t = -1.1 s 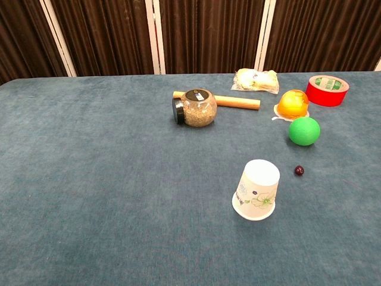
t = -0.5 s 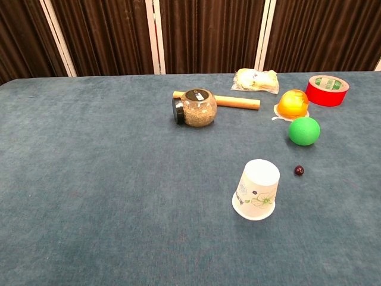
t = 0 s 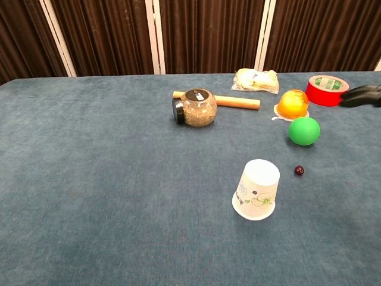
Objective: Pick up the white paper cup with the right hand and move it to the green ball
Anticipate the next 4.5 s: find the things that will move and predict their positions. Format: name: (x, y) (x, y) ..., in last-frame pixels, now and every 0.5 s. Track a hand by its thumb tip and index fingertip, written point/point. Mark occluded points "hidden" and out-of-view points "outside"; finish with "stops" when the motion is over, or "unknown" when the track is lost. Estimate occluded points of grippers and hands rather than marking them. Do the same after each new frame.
white paper cup with flower print: (256, 189) (256, 189) (256, 189) (256, 189) (259, 193) (261, 178) (286, 155) (303, 153) (309, 158) (311, 159)
right five-fingered robot hand: (380, 170)/(340, 104) (340, 204)/(279, 147) (307, 207)/(253, 155) (285, 203)/(239, 159) (279, 191)/(244, 169) (281, 175)/(246, 153) (303, 152)/(272, 131) (320, 150)/(290, 130) (333, 155)/(300, 126) (345, 156)/(306, 115)

